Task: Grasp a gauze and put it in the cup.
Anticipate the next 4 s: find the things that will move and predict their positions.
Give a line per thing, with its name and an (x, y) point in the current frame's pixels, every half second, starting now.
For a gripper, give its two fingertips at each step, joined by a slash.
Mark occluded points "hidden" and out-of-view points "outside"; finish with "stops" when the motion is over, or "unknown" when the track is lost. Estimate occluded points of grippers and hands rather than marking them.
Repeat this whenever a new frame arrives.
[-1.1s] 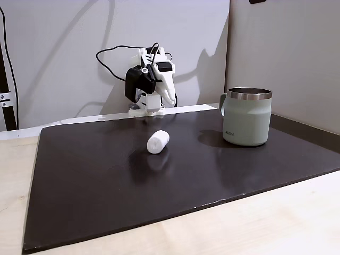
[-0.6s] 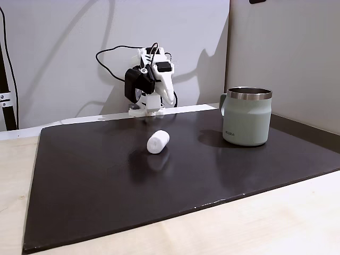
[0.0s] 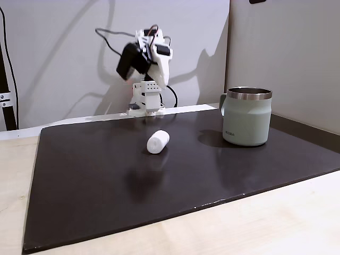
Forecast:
white gauze roll: (158, 142) (158, 142) (158, 142) (158, 142) (161, 142) (168, 125) (176, 79) (191, 46) (233, 64)
white robot gripper: (163, 89)/(165, 88) (154, 100)/(167, 100) (144, 112)/(169, 112) (146, 135)/(173, 137) (154, 148)/(177, 150) (162, 131)/(180, 132) (170, 88)/(186, 89) (184, 56)/(199, 58) (225, 71)/(240, 72)

